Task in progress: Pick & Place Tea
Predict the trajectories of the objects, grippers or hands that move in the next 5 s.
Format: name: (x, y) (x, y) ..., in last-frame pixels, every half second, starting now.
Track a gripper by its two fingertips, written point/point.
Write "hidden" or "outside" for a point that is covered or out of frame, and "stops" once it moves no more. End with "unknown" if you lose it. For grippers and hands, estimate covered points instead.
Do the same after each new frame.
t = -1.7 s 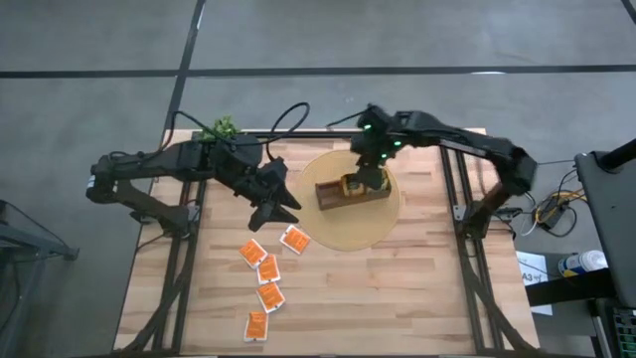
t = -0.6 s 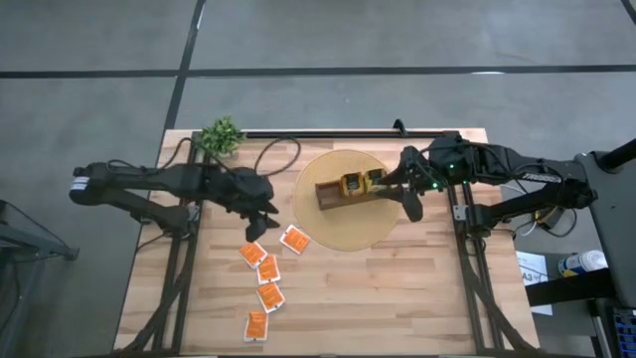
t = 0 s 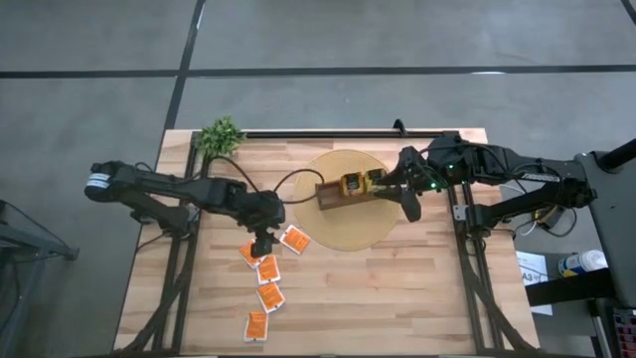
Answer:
orange and white tea bag: (295, 239) (295, 239) (295, 239) (295, 239) (295, 239) (294, 239) (306, 231) (303, 213) (285, 207) (290, 216) (301, 218)
robot's left gripper: (279, 228)/(279, 241) (276, 216)/(278, 229) (286, 224)/(285, 237) (289, 230)/(286, 242) (294, 234)/(291, 247) (296, 238)/(292, 248) (298, 241)/(297, 242) (312, 209)/(312, 209) (283, 207)/(283, 208) (288, 219)/(288, 220) (302, 219)/(302, 220)
robot's right gripper: (374, 195)/(375, 185) (357, 207)/(358, 197) (354, 206)/(355, 195) (353, 205)/(355, 195) (354, 205)/(355, 195) (354, 205)/(355, 195) (353, 205)/(355, 195) (353, 199)/(353, 189) (350, 196)/(345, 184) (340, 202)/(333, 190) (331, 201)/(325, 189)

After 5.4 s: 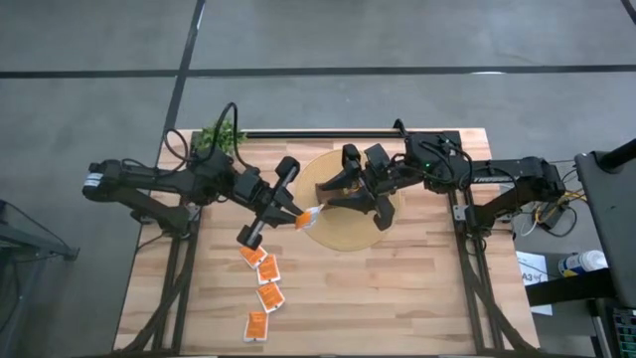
orange and white tea bag: (309, 217) (312, 214) (314, 211) (315, 210) (299, 203) (301, 201) (309, 198) (317, 198) (319, 195) (322, 188) (324, 176)
robot's left gripper: (309, 219)/(308, 219) (310, 217)/(310, 218) (315, 212)/(315, 213) (315, 210)/(315, 211) (298, 203)/(298, 205) (302, 202)/(302, 202) (303, 198)/(303, 199) (317, 199)/(317, 200) (319, 195)/(318, 196) (324, 171)/(321, 185) (304, 160)/(301, 183)
robot's right gripper: (329, 200)/(323, 188) (329, 205)/(322, 194) (329, 205)/(323, 194) (327, 202)/(327, 201) (330, 192)/(330, 192) (337, 186)/(336, 186) (339, 187)/(334, 177) (330, 189)/(324, 175) (331, 189)/(330, 189) (334, 190)/(334, 190) (334, 181)/(334, 181)

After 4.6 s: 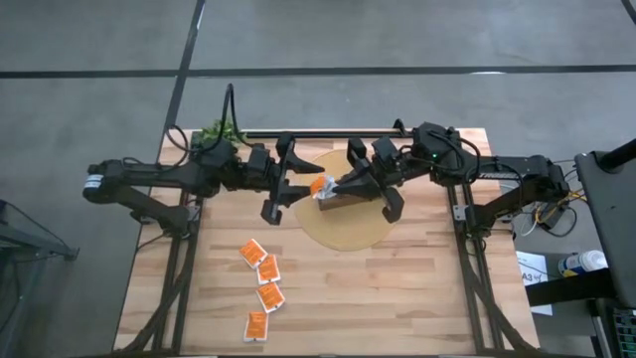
orange and white tea bag: (323, 187) (324, 173) (326, 164) (330, 176) (330, 178) (330, 183) (332, 192) (332, 195) stops
robot's left gripper: (324, 168)/(321, 184) (297, 158)/(293, 182) (290, 165)/(285, 187) (292, 169)/(288, 191) (293, 174)/(289, 195) (302, 175)/(300, 195) (323, 181)/(323, 199) (331, 182)/(333, 199) (331, 185)/(333, 200) (330, 189)/(331, 197) (334, 190)/(335, 196)
robot's right gripper: (334, 190)/(334, 190) (334, 177)/(334, 177) (340, 168)/(340, 168) (342, 180)/(342, 180) (339, 176)/(339, 176) (344, 181)/(344, 181) (346, 188)/(346, 188) (346, 194)/(346, 194) (343, 198)/(343, 198) stops

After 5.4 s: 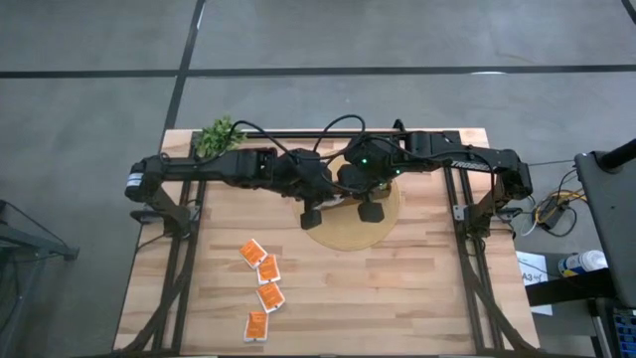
orange and white tea bag: (329, 199) (328, 198) (332, 190) (331, 180) (331, 175) (335, 177) (335, 177) (334, 177) (336, 180) stops
robot's left gripper: (334, 195)/(334, 196) (330, 197)/(330, 197) (338, 194)/(338, 194) (330, 172)/(330, 172) (332, 169)/(332, 169) (335, 171)/(335, 171) (333, 171)/(333, 171) (333, 170)/(333, 170) (335, 174)/(335, 174) (335, 173)/(338, 177) (332, 160)/(336, 165)
robot's right gripper: (342, 197)/(342, 197) (344, 193)/(344, 192) (370, 179)/(369, 169) (366, 181)/(365, 172) (354, 185)/(354, 179) (355, 185)/(354, 179) (355, 185)/(354, 179) (355, 184)/(354, 179) (355, 184)/(354, 179) (355, 184)/(354, 179) (356, 180)/(356, 173)

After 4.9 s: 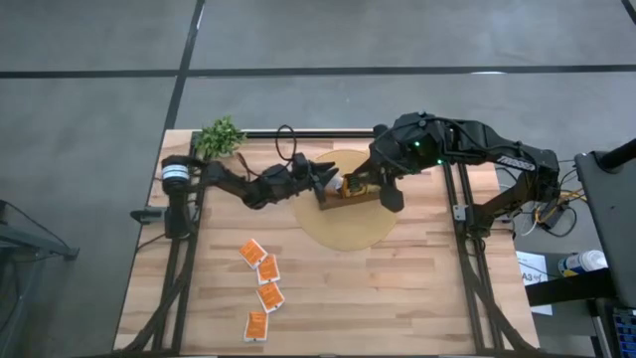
robot's left gripper: (335, 163)/(338, 168) (313, 165)/(316, 171) (297, 196)/(299, 204) (282, 248)/(280, 256) (262, 252)/(261, 260) (256, 251)/(256, 259) (253, 249)/(254, 257) (249, 251)/(249, 259) (242, 261)/(241, 269) (252, 263)/(250, 270) (255, 263)/(253, 270)
robot's right gripper: (355, 181)/(355, 175) (360, 193)/(359, 182) (351, 203)/(351, 193) (351, 207)/(351, 196) (350, 209)/(350, 198) (342, 230)/(341, 219) (331, 241)/(329, 229) stops

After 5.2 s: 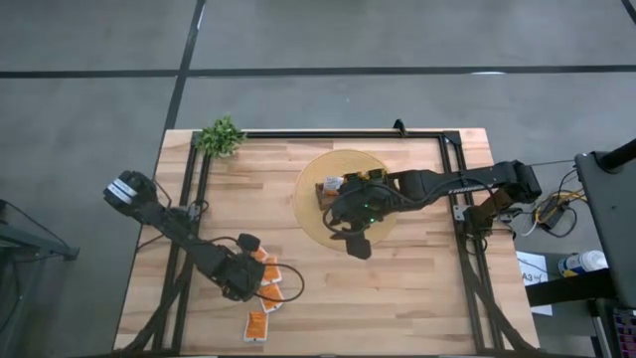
orange and white tea bag: (254, 253) (255, 253) (256, 253) (256, 253) (259, 253) (262, 254) (264, 254) (274, 245) (290, 225) (300, 233) (305, 236)
robot's left gripper: (254, 267)/(254, 269) (256, 267)/(256, 267) (256, 267)/(255, 272) (257, 254)/(254, 269) (262, 253)/(258, 269) (261, 253)/(256, 268) (259, 261)/(258, 263) (271, 255)/(271, 255) (295, 228)/(295, 228) (304, 235)/(304, 235) (310, 238)/(310, 239)
robot's right gripper: (332, 238)/(331, 227) (331, 236)/(330, 225) (331, 236)/(330, 225) (331, 236)/(330, 225) (331, 236)/(330, 225) (331, 236)/(330, 225) (330, 235)/(330, 223) (329, 234)/(328, 222) (324, 233)/(321, 221) (322, 229)/(318, 216) (331, 237)/(327, 224)

